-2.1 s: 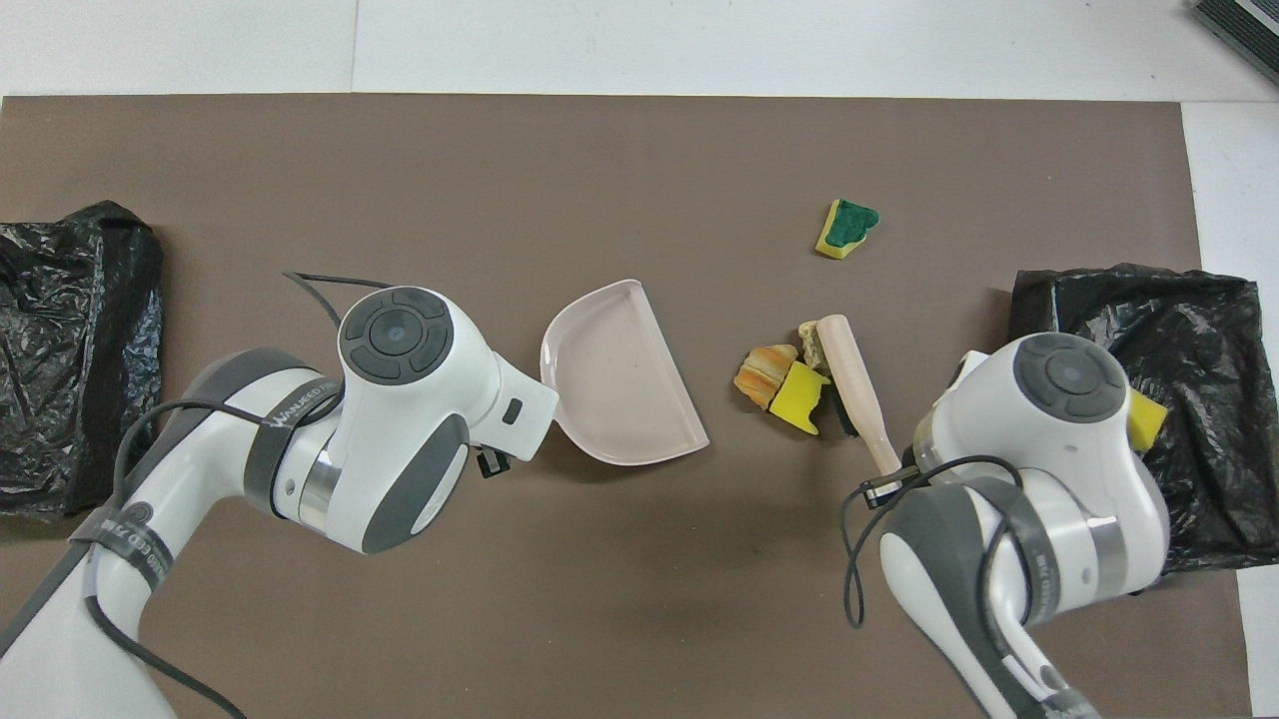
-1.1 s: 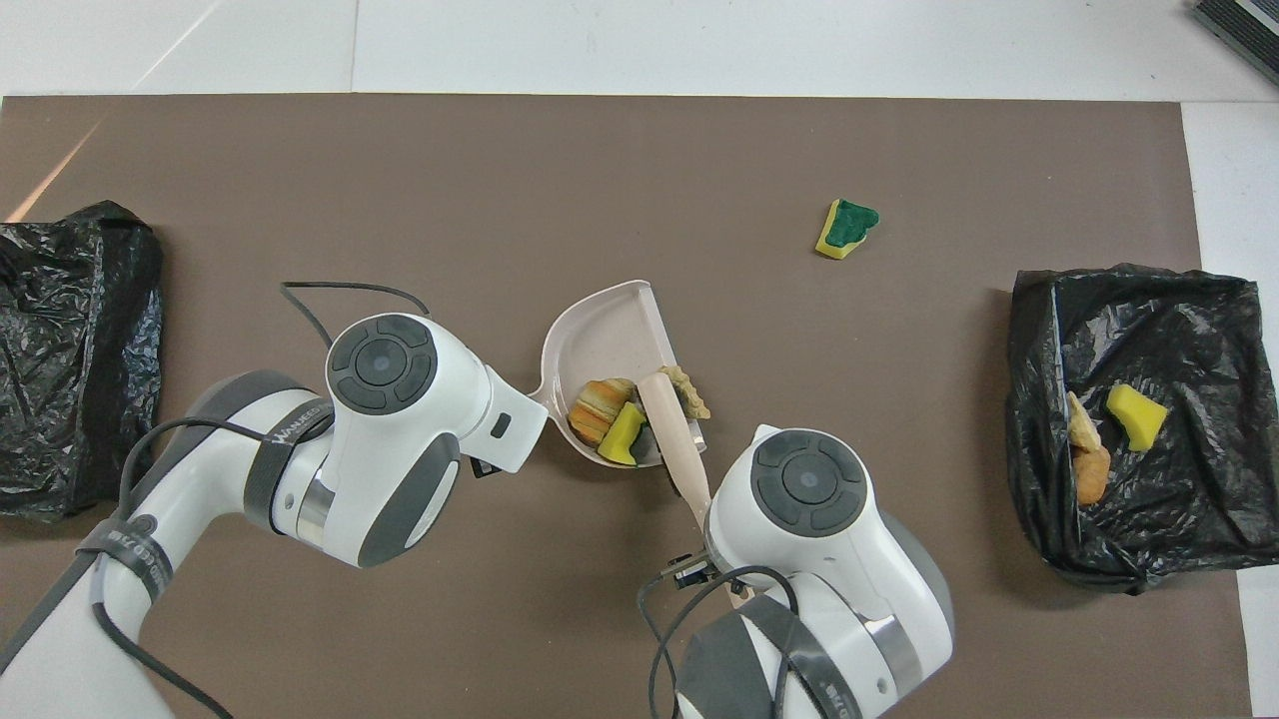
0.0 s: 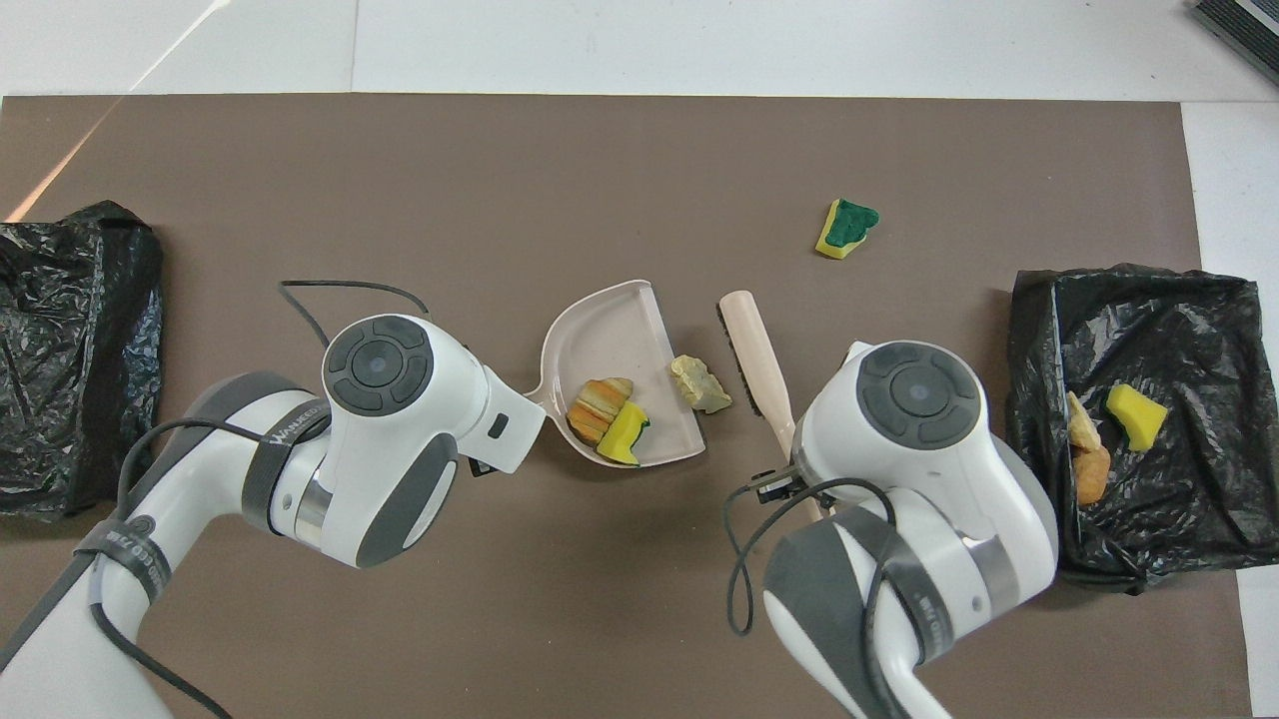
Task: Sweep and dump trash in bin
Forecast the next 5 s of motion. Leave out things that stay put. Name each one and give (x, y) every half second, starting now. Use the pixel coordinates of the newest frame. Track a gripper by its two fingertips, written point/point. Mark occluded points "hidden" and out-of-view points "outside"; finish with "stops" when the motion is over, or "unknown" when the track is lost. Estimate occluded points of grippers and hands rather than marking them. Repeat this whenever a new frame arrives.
beige dustpan: (604, 379) (601, 381) (600, 379) (598, 379) (596, 379) (594, 378) (591, 375) (568, 364) (497, 340) (395, 303) (224, 320)
beige hand brush: (767, 385) (887, 279) (931, 216) (876, 243) (787, 312) (703, 391) (682, 415) (679, 419) (684, 441) (638, 528) (596, 603)
green and yellow sponge: (847, 228) (847, 228) (847, 228) (810, 236) (729, 289) (641, 344) (613, 339) (591, 324) (525, 300) (429, 258) (270, 274)
yellow sponge piece: (624, 433) (624, 433) (624, 433) (622, 432) (621, 431) (615, 431) (599, 426) (571, 413) (494, 393) (387, 358) (210, 374)
striped croissant piece: (600, 409) (597, 409) (596, 409) (594, 409) (594, 409) (589, 411) (580, 397) (557, 380) (482, 360) (382, 321) (216, 333)
pale bread chunk: (699, 383) (693, 385) (693, 385) (693, 385) (693, 385) (665, 404) (645, 414) (624, 405) (551, 387) (453, 352) (281, 377)
robot's left gripper: (490, 427)/(483, 403) (489, 432)/(481, 407) (489, 433)/(481, 408) (489, 437)/(480, 413) (488, 440)/(478, 416) (486, 440)/(477, 416) (482, 435)/(474, 411) (468, 419)/(460, 395) (386, 392)/(381, 367) (249, 349)/(244, 321) (59, 348)/(57, 318)
robot's right gripper: (818, 479)/(797, 486) (946, 366)/(926, 374) (988, 294)/(970, 303) (943, 312)/(926, 321) (842, 395)/(825, 403) (752, 487)/(733, 495) (732, 510)/(713, 517) (739, 508)/(718, 516) (751, 532)/(728, 538) (677, 639)/(652, 642) (608, 717)/(584, 717)

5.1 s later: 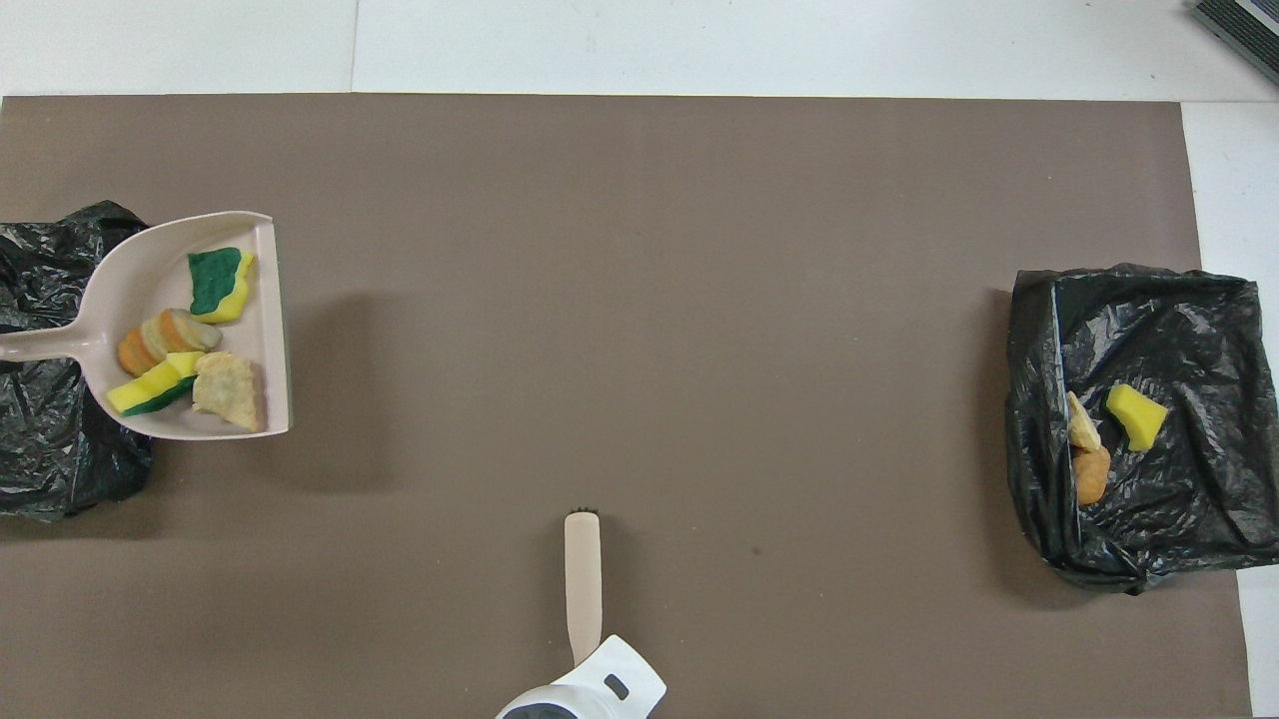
beige dustpan: (170, 330) (34, 385) (0, 377) (0, 369) hidden hidden (0, 369) (60, 309) (178, 270) (395, 265) (580, 258)
green and yellow sponge: (220, 284) (74, 339) (7, 333) (9, 320) (43, 301) (62, 292) stops
yellow sponge piece: (154, 383) (26, 435) hidden hidden hidden (0, 417) hidden (0, 417) (0, 417) hidden (0, 417)
striped croissant piece: (164, 342) (36, 389) hidden hidden (14, 352) (22, 362) (22, 362) (22, 362) (22, 362) hidden (22, 362)
pale bread chunk: (226, 389) (67, 451) (0, 449) hidden (36, 413) (52, 417) (52, 417) (52, 417) (52, 417) hidden (52, 417)
robot's left gripper: outside outside outside outside outside outside outside outside (163, 376)/(128, 374) (408, 365)/(379, 370) (593, 358)/(567, 361)
robot's right gripper: outside outside outside (628, 708)/(564, 708) (716, 636)/(629, 628) (883, 533)/(782, 515) (1020, 422)/(909, 409) (1042, 388)/(933, 377) (1071, 378)/(961, 370) (1098, 371)/(989, 362) (1117, 367)/(1007, 355)

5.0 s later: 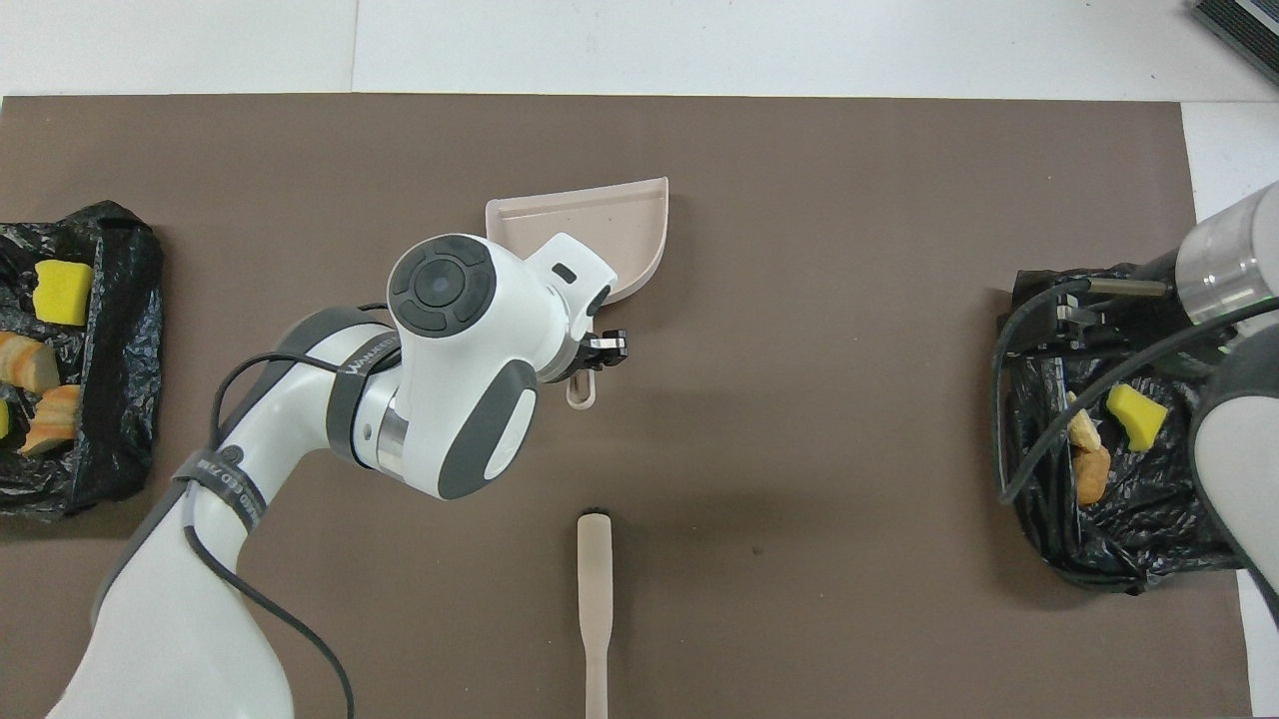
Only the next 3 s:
beige dustpan: (580, 258) (611, 273) stops
robot's left gripper: (591, 358)/(565, 361) (621, 359)/(575, 363) (531, 293)/(453, 304) (331, 253)/(242, 259) (191, 303)/(92, 300) (146, 355)/(38, 349) (130, 354)/(19, 340)
robot's right gripper: (1117, 367)/(1007, 355) (1128, 350)/(1020, 351) (1143, 337)/(1032, 339) stops

